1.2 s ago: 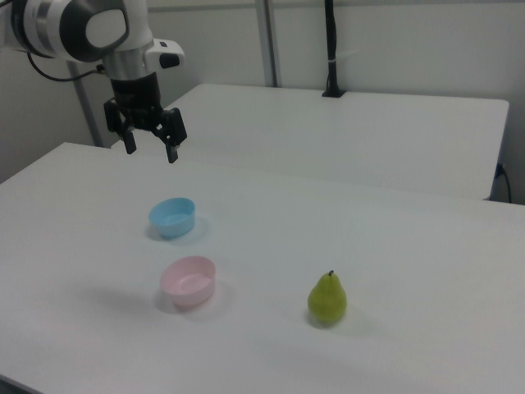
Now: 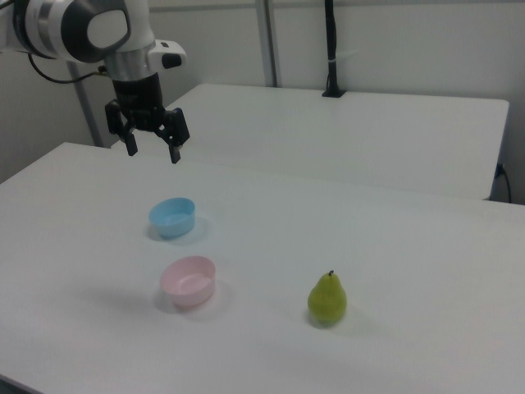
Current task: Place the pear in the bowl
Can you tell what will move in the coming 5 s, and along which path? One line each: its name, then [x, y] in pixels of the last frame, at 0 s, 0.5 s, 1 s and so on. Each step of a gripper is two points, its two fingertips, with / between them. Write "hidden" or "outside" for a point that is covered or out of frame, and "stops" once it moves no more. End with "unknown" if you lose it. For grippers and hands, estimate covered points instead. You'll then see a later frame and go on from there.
green pear: [327, 300] [327, 300] [327, 300] [327, 300] [327, 300] [320, 289] [305, 265] [256, 237] [188, 207] [171, 222] [180, 252]
gripper: [176, 161]/[137, 155] [225, 166]/[178, 168] [307, 213]/[260, 213] [350, 259]/[304, 256] [345, 278]/[302, 271] [344, 298]/[307, 293] [336, 283]/[307, 280] [270, 211]/[240, 208] [190, 187]/[163, 184] [183, 227]/[157, 224] [196, 254]/[171, 252]

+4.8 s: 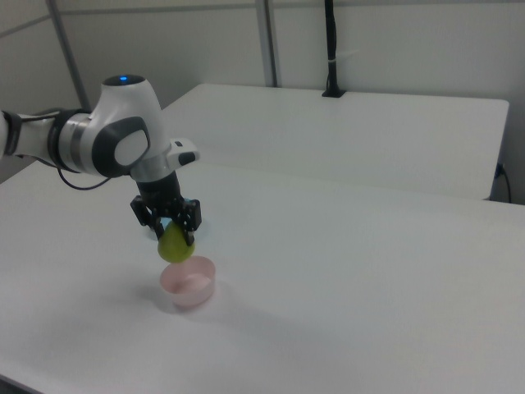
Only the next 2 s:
green pear: [176, 241] [184, 263] [191, 270] stops
gripper: [190, 242]/[164, 240] [199, 263]/[174, 262] [206, 266]/[177, 264] [207, 224]/[170, 223] [194, 170]/[157, 165]

